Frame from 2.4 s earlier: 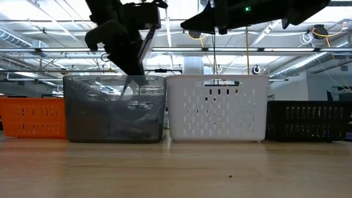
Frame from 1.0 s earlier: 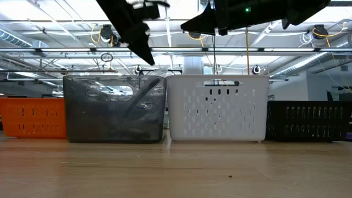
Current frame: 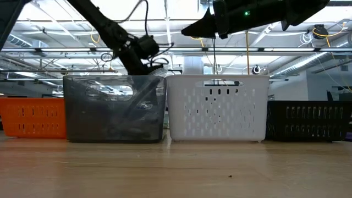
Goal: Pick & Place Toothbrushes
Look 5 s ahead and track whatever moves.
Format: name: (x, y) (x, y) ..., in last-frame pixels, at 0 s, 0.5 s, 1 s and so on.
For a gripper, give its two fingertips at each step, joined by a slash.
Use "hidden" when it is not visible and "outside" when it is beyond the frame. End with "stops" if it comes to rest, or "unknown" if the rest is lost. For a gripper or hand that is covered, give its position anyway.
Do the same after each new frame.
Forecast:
blue wrapped toothbrush: hidden hidden hidden hidden (190, 73) (194, 69) (201, 63) (208, 57) (240, 49) (279, 42) (312, 48)
robot's left gripper: (158, 104)/(161, 105) (162, 118)/(165, 117) (164, 117)/(164, 117) (159, 91)/(159, 91) (163, 62)/(163, 62) (169, 52)/(169, 52) (172, 48)/(172, 48) (166, 44)/(167, 43) (158, 38)/(160, 36) (157, 39)/(158, 38) (153, 43)/(154, 42)
robot's right gripper: (183, 33)/(185, 34) (183, 35)/(185, 36) (183, 39)/(185, 39) (183, 40)/(186, 40) (185, 48)/(188, 48) (188, 57)/(190, 56) (188, 63)/(188, 63) (194, 58)/(194, 58) (219, 43)/(220, 44) (253, 51)/(253, 52) (296, 57)/(296, 59)

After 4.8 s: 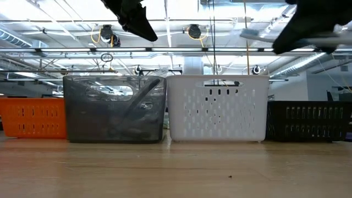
blue wrapped toothbrush: (303, 40) (323, 57) (322, 66) (317, 78) (313, 89) (313, 94) (312, 98) (308, 97) (288, 77) (249, 70) (257, 71)
robot's left gripper: (155, 41)/(157, 39) (153, 43)/(154, 42) (153, 43)/(154, 42) (151, 45)/(151, 44) (150, 46)/(151, 45) (150, 46)/(151, 45) (150, 46)/(150, 45) (150, 47)/(150, 45) (149, 47)/(150, 46) (150, 46)/(151, 45) (152, 45)/(153, 43)
robot's right gripper: (276, 49)/(276, 51) (310, 69)/(311, 70) (309, 82)/(310, 83) (303, 95)/(305, 96) (290, 95)/(292, 96) (292, 100)/(296, 101) (287, 102)/(293, 106) (282, 103)/(283, 103) (246, 60)/(246, 60) (233, 61)/(233, 61) (248, 67)/(247, 67)

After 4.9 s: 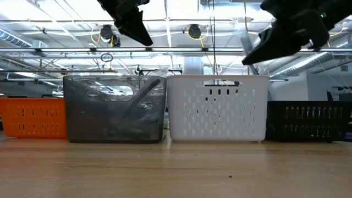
blue wrapped toothbrush: (256, 71) (270, 81) (295, 116) (305, 130) stops
robot's left gripper: (151, 45)/(152, 44) (152, 45)/(153, 43) (152, 45)/(153, 43) (152, 45)/(153, 43) (152, 44)/(153, 43) (153, 45)/(154, 43) (153, 44)/(154, 43) (153, 44)/(154, 43) (153, 44)/(154, 43) (158, 39)/(160, 37) (172, 14)/(175, 10)
robot's right gripper: (245, 64)/(244, 64) (254, 56)/(248, 58) (265, 56)/(256, 60) (240, 60)/(240, 61) (224, 76)/(226, 78) (207, 95)/(207, 96) (200, 116)/(200, 115) (206, 121)/(206, 121) (201, 99)/(201, 99) (201, 55)/(201, 55) (199, 31)/(199, 31)

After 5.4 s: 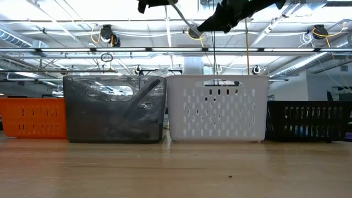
green wrapped toothbrush: (181, 15) (182, 16) (185, 22) (200, 50) (198, 72) (207, 108) (209, 115) stops
robot's left gripper: (178, 1)/outside outside outside (195, 22)/(196, 21) (197, 36)/(198, 34) (194, 41)/(198, 37) (179, 57)/(183, 57) (165, 84)/(168, 82) (170, 105)/(173, 103) (171, 114)/(176, 111) (173, 123)/(178, 121)
robot's right gripper: (198, 29)/(198, 29) (198, 29)/(198, 30) (202, 23)/(203, 26) (206, 23)/(207, 26) (208, 29)/(208, 31) (207, 29)/(208, 32) (208, 31)/(208, 33) (208, 31)/(209, 33) (209, 32)/(209, 34) (209, 32)/(209, 35) (209, 39)/(209, 41)

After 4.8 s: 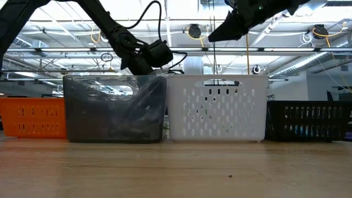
green wrapped toothbrush: hidden hidden hidden (177, 54) (184, 19) (186, 12) (188, 12) (194, 19) (205, 36) (212, 52) (211, 66)
robot's left gripper: (174, 119)/(179, 117) (171, 122)/(172, 122) (162, 95)/(162, 95) (165, 57)/(165, 56) (175, 26)/(175, 26) (176, 19)/(176, 19) (181, 23)/(181, 23) (175, 27)/(178, 25) (158, 18)/(160, 16) (155, 32)/(157, 31) (153, 36)/(155, 35)
robot's right gripper: (209, 38)/(209, 40) (209, 39)/(209, 41) (209, 40)/(210, 42) (208, 38)/(209, 41) (202, 20)/(203, 25) (203, 5)/(204, 11) (204, 0)/(204, 1) (203, 5)/(203, 5) (209, 9)/(209, 9) (214, 23)/(214, 23) (206, 46)/(206, 46)

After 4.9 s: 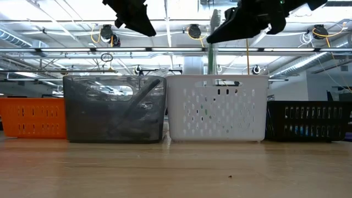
green wrapped toothbrush: (212, 62) (206, 81) (201, 100) (202, 114) stops
pale wrapped toothbrush: hidden hidden hidden hidden hidden hidden hidden hidden (176, 65) (183, 43) (189, 21)
robot's left gripper: (153, 36)/(156, 35) (152, 38)/(155, 36) (152, 41)/(154, 39) (160, 74)/(163, 74) (159, 109)/(161, 109) (156, 114)/(160, 114) (151, 126)/(154, 126) (150, 118)/(150, 118) (160, 84)/(161, 84) (175, 45)/(176, 45) (180, 35)/(180, 34)
robot's right gripper: (208, 41)/(208, 41) (204, 60)/(204, 59) (207, 58)/(202, 56) (205, 47)/(203, 45) (207, 43)/(207, 42) (207, 43)/(207, 43) (207, 43)/(207, 43) (208, 44)/(208, 44) (206, 44)/(207, 46) (194, 27)/(197, 31) (192, 23)/(195, 27)

